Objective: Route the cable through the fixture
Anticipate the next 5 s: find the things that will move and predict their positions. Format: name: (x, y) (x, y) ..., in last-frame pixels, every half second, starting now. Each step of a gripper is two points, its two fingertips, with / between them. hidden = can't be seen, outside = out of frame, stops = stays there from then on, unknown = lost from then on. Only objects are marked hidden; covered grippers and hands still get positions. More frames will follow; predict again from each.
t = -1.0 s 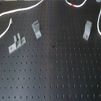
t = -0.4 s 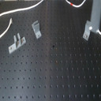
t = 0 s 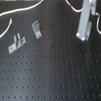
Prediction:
white cable with red tape: (88, 11) (88, 13) (88, 12) (88, 11) (87, 12) (84, 13) (83, 15) (84, 16) (86, 17) (86, 17) (85, 18)
robot gripper: (94, 15)/(95, 14) (91, 20)/(93, 20) (90, 21)/(92, 20) (89, 21)/(91, 20) (87, 20)/(89, 20) (84, 21)/(86, 21) (82, 22)/(84, 22) (83, 23)/(85, 24) (85, 23)/(87, 23) (85, 23)/(87, 23) (84, 24)/(86, 24)

